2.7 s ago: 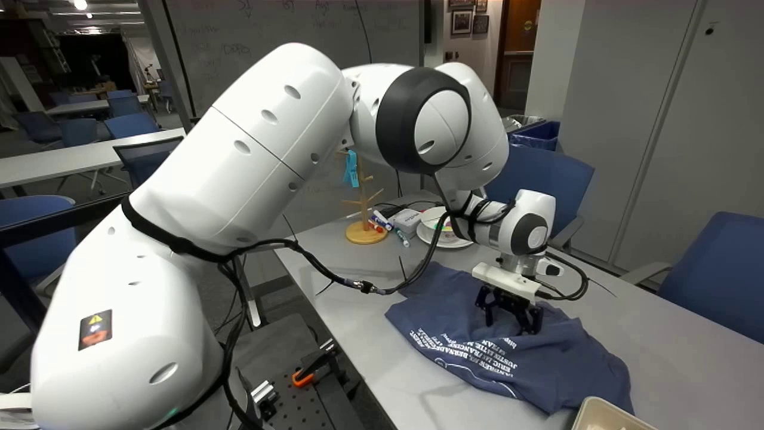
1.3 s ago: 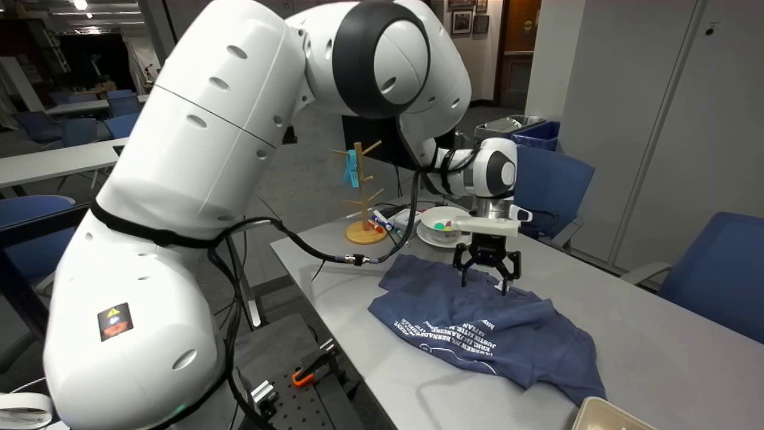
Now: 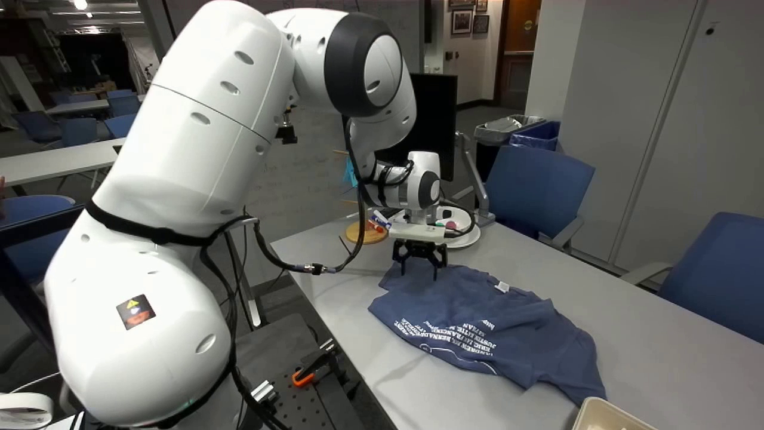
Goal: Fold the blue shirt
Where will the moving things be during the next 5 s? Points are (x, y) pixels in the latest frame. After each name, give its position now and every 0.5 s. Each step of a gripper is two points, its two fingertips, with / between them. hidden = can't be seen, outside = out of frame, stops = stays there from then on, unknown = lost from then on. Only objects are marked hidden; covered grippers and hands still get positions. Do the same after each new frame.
blue shirt: (489, 326) (489, 326) (489, 325) (489, 325) (494, 320) (499, 315) (512, 327) stops
gripper: (435, 278)/(406, 274) (434, 284)/(409, 279) (436, 286)/(424, 283) (434, 282)/(430, 282) (439, 262)/(434, 261) (476, 251)/(471, 250) (528, 284)/(522, 283) (559, 316)/(536, 309) (578, 288)/(538, 282) (538, 273)/(503, 270) (504, 289)/(475, 286)

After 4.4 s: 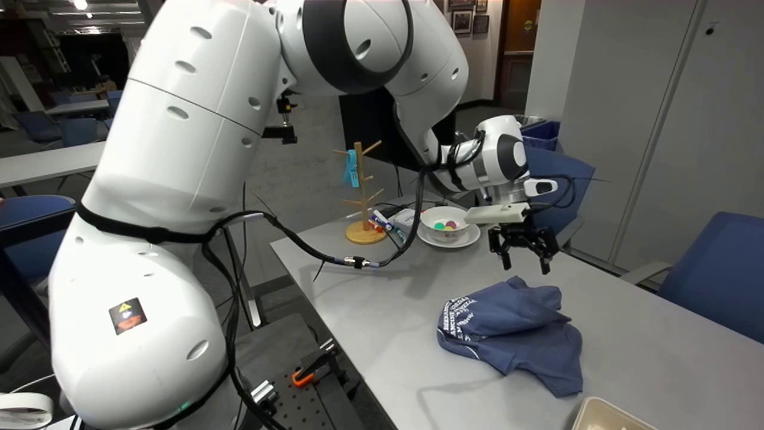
blue shirt: (514, 331) (514, 331) (514, 331) (515, 331) (516, 331) (517, 331) (519, 332) (520, 340) (521, 347) stops
gripper: (547, 272)/(511, 269) (510, 286)/(479, 283) (491, 292)/(466, 290) (489, 294)/(477, 294) (490, 292)/(489, 292) (493, 294)/(492, 294) (489, 306)/(488, 306) (498, 340)/(497, 339) (515, 365)/(499, 360) (528, 347)/(491, 335) (499, 331)/(462, 319)

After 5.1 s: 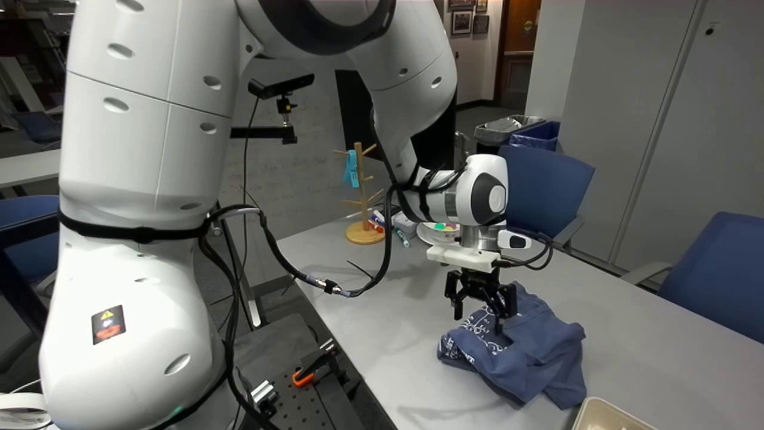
gripper: (497, 333)/(461, 320) (502, 355)/(464, 335) (500, 379)/(461, 354) (517, 374)/(475, 353) (528, 340)/(485, 331) (535, 347)/(494, 343) (532, 349)/(511, 349) (530, 347)/(528, 347) (573, 375)/(572, 374) (577, 403)/(569, 400) (585, 390)/(552, 379)

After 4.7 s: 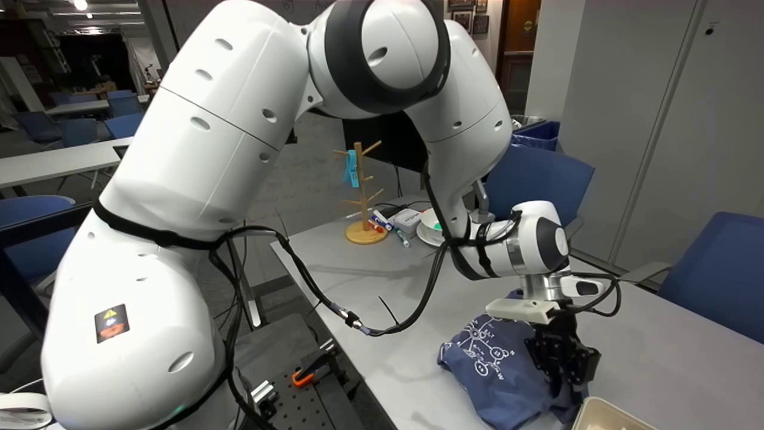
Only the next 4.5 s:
blue shirt: (519, 360) (519, 360) (519, 360) (517, 358) (515, 356) (508, 344) (498, 326) stops
gripper: (579, 404)/(562, 398) (585, 369)/(545, 357) (543, 332)/(502, 319) (535, 349)/(496, 333) (532, 356)/(495, 340) (513, 333)/(481, 316) (508, 314)/(476, 299) (520, 283)/(485, 273) (502, 261)/(465, 253) (483, 261)/(447, 251)

